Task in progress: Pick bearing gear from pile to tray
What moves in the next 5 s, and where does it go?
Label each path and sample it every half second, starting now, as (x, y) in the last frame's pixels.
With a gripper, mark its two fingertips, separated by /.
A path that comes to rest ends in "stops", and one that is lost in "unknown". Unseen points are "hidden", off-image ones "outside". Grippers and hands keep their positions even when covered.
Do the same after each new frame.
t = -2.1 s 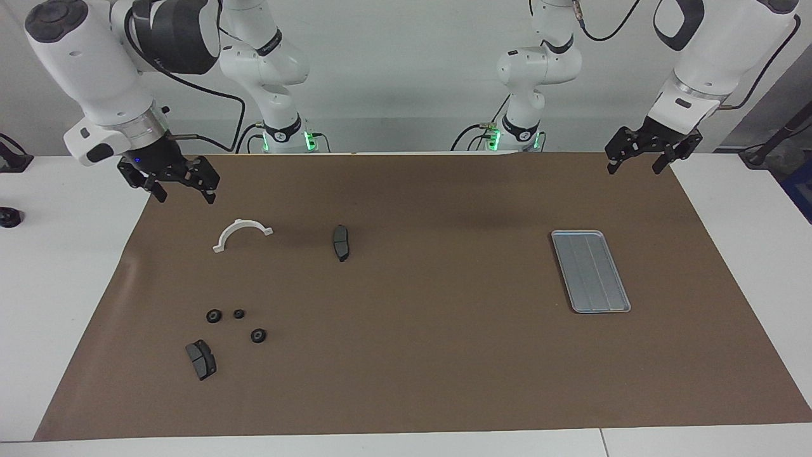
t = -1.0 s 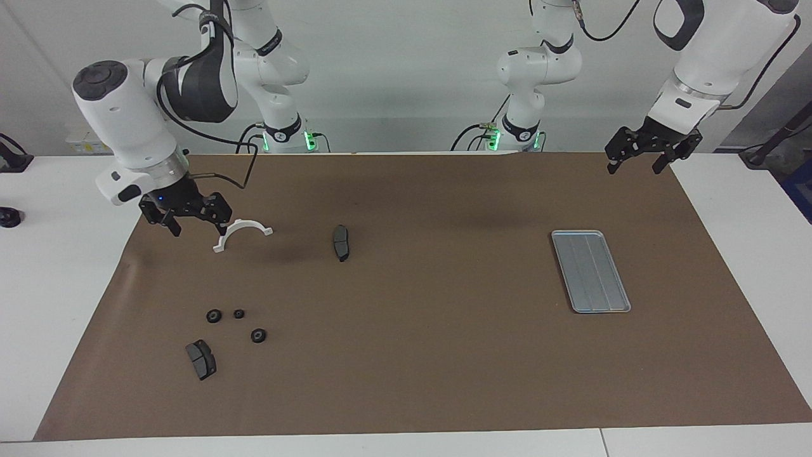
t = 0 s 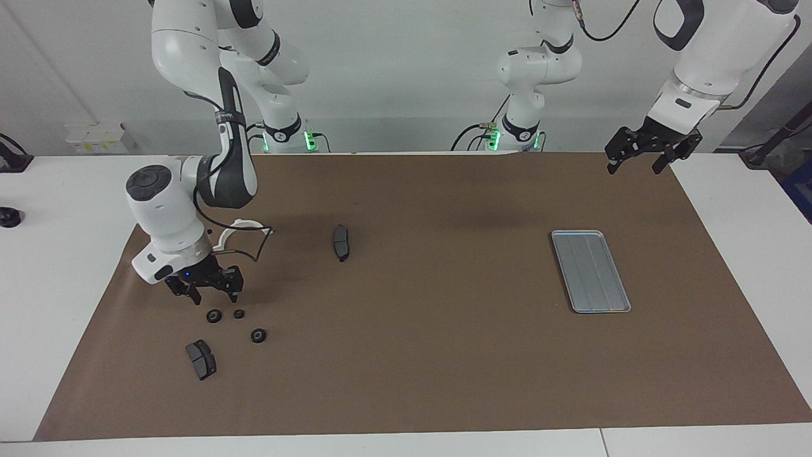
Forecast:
small black bearing gear: (239, 314) (239, 314) (239, 314) (239, 314) (239, 314) (239, 314) (239, 314) (239, 314) (243, 314) (267, 316) (353, 300)
robot's right gripper: (199, 302)/(233, 300) (210, 313)/(237, 311) (220, 317)/(245, 314) (221, 317)/(243, 314) (225, 316)/(245, 314) (228, 314)/(246, 312) (231, 314)/(244, 313) (232, 314)/(242, 313) (231, 316)/(241, 315) (262, 318)/(273, 317) (349, 302)/(358, 299)

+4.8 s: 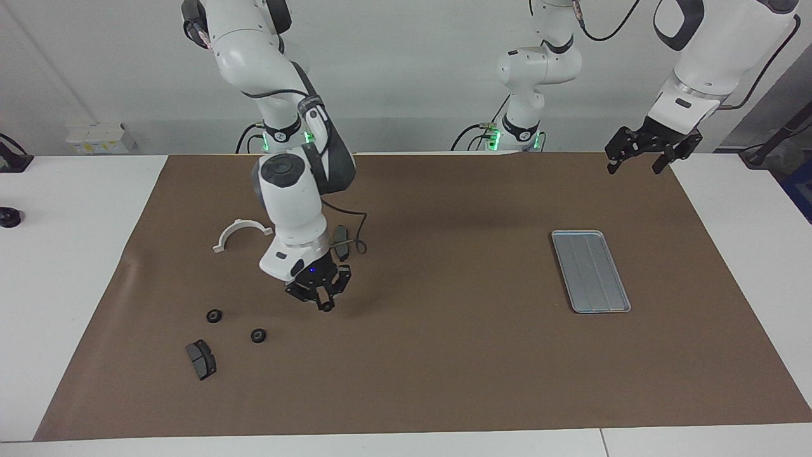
small black bearing gear: (326, 307) (402, 287) (441, 276) (452, 275) (453, 275) (453, 275) (453, 275) (455, 276) (488, 277) (591, 277) (608, 302)
black bearing gear: (258, 335) (258, 335) (258, 335) (258, 335) (258, 335) (258, 335) (258, 335) (258, 335) (259, 335) (267, 334) (328, 321)
robot's left gripper: (614, 170)/(656, 169) (614, 170)/(656, 169) (611, 191)/(653, 191) (568, 243)/(606, 241) (502, 269)/(535, 260) (449, 283)/(469, 274) (445, 277)/(457, 272) (446, 275)/(451, 273) (477, 272)/(482, 270) (589, 273)/(595, 272) (606, 292)/(611, 291)
robot's right gripper: (320, 308)/(331, 305) (399, 288)/(407, 284) (438, 281)/(446, 277) (440, 272)/(466, 261) (358, 314)/(390, 309) (251, 341)/(285, 342) (230, 340)/(261, 343) (242, 339)/(269, 341) (252, 337)/(270, 339) (256, 337)/(270, 338) (317, 326)/(331, 326)

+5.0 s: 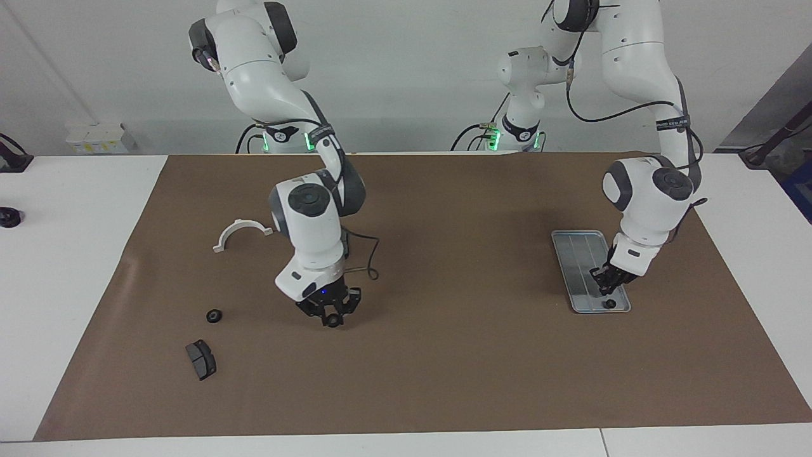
black bearing gear: (332, 320) (404, 296) (450, 266) (458, 256) (451, 263) (448, 267) (448, 267) (448, 267) (448, 267) (466, 270) (554, 268)
robot's left gripper: (604, 293)/(609, 292) (594, 289)/(613, 286) (584, 271)/(618, 265) (536, 269)/(570, 261) (520, 268)/(553, 260) (513, 271)/(545, 262) (459, 280)/(488, 266) (436, 269)/(454, 260) (438, 271)/(454, 264) (452, 274)/(462, 269) (557, 268)/(568, 263)
robot's right gripper: (324, 324)/(339, 323) (402, 300)/(416, 298) (448, 270)/(460, 266) (456, 259)/(468, 256) (445, 266)/(458, 262) (435, 269)/(450, 265) (353, 308)/(371, 306) (252, 315)/(273, 316) (221, 306)/(251, 311) (200, 308)/(231, 309) (198, 313)/(224, 314)

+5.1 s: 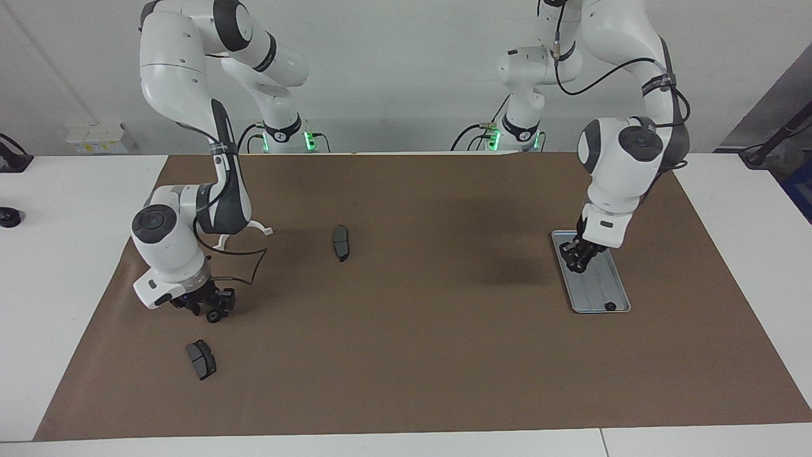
black bearing gear: (213, 316) (213, 316) (215, 317) (236, 320) (335, 308) (412, 288) (457, 274) (468, 273) stops
robot's left gripper: (573, 268)/(585, 264) (584, 269)/(595, 266) (577, 268)/(588, 266) (570, 265)/(598, 259) (592, 252)/(627, 246) (590, 228)/(630, 226) (585, 234)/(626, 234) (564, 263)/(602, 261) (511, 288)/(546, 283) (459, 286)/(489, 277) (459, 279)/(478, 272)
robot's right gripper: (198, 313)/(223, 314) (202, 314)/(221, 315) (205, 314)/(219, 315) (224, 320)/(239, 320) (322, 317)/(337, 313) (408, 289)/(421, 284) (452, 276)/(464, 271) (454, 267)/(470, 262) (437, 276)/(456, 272) (359, 258)/(382, 254) (259, 221)/(283, 220)

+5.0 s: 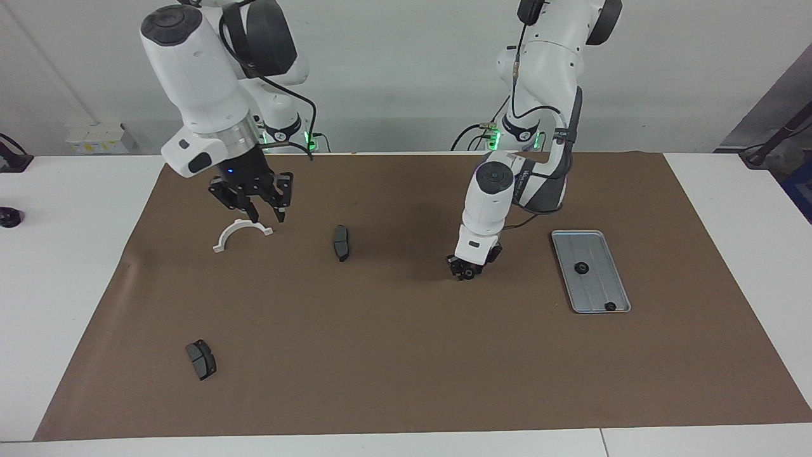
black bearing gear: (468, 273) (468, 273) (524, 263) (596, 253) stops
robot's left gripper: (460, 278)/(477, 272) (465, 278)/(475, 274) (525, 265)/(536, 261) (605, 253)/(617, 251) (589, 261)/(601, 259) (587, 258)/(598, 257) (585, 257)/(605, 257) (566, 248)/(601, 250) (555, 226)/(592, 228) (600, 201)/(641, 201) (603, 188)/(645, 188)
robot's right gripper: (254, 218)/(278, 217) (231, 197)/(256, 198) (219, 195)/(244, 197) (178, 190)/(203, 192) (157, 183)/(183, 185) (147, 171)/(191, 172) (180, 174)/(224, 174) (202, 167)/(246, 167) (190, 158)/(236, 162) (186, 164)/(233, 166) (195, 167)/(241, 167)

